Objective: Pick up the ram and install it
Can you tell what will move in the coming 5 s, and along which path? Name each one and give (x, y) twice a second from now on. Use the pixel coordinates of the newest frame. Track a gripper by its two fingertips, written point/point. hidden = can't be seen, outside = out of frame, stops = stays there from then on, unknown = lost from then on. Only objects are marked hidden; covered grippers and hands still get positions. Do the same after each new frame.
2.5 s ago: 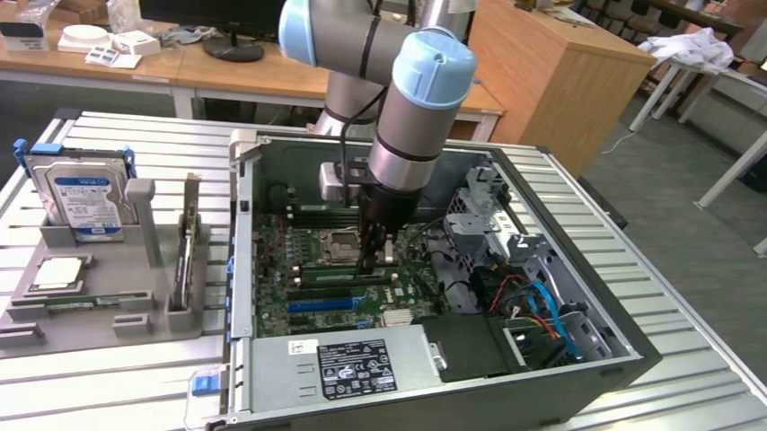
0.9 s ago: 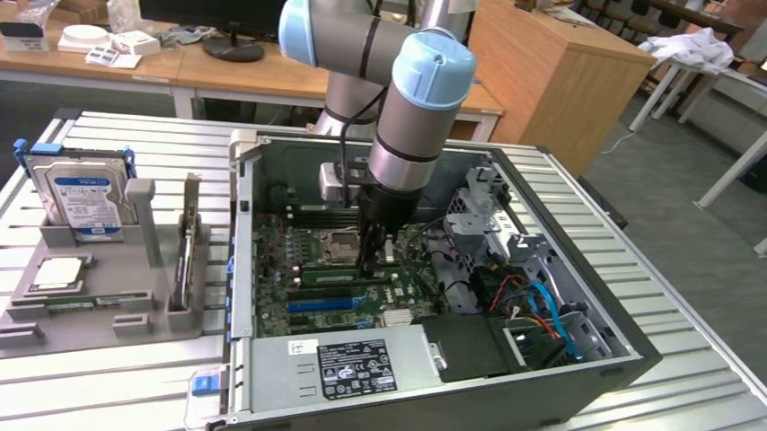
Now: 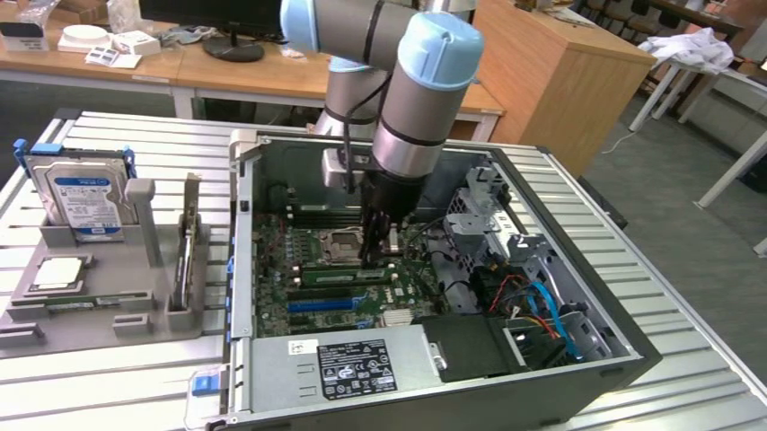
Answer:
gripper: (365, 260)/(367, 268) (367, 253)/(369, 262) (369, 248)/(371, 256) (371, 241)/(374, 250) (373, 236)/(375, 244) (374, 231)/(377, 240) (376, 227)/(378, 235) stops

